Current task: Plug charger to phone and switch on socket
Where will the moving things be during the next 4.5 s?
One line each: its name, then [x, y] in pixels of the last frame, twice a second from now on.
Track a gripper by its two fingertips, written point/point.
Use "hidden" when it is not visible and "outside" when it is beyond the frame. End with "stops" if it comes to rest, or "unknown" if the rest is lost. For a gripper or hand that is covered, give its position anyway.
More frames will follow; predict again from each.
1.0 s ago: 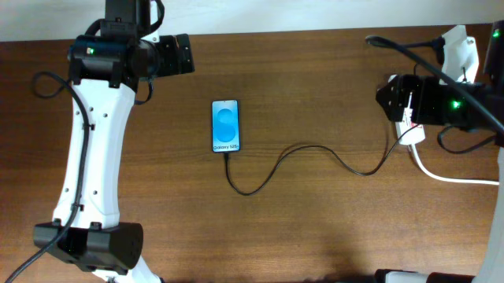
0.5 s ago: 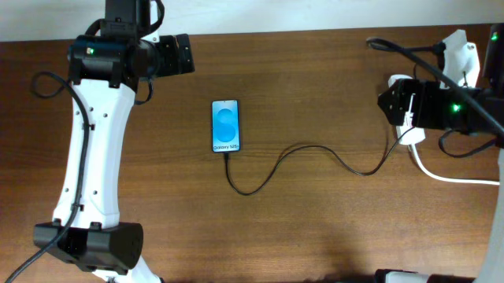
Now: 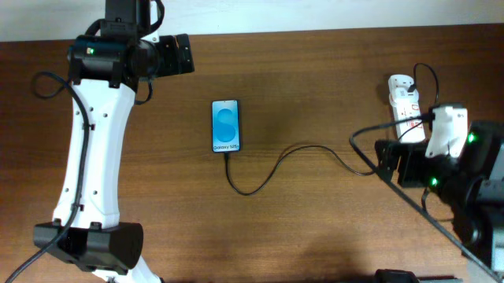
robot's left gripper: [143, 64]/[186, 57] [143, 64]/[186, 57] [143, 64]/[186, 57] [143, 64]/[186, 57] [142, 74]/[186, 67] [125, 120]/[171, 116] [123, 163]/[167, 160] [124, 172]/[169, 174] [126, 178]/[170, 181] [126, 178]/[170, 181]
robot's right gripper: [377, 145]/[424, 144] [361, 153]/[405, 147] [354, 168]/[396, 163] [352, 171]/[393, 167] stops

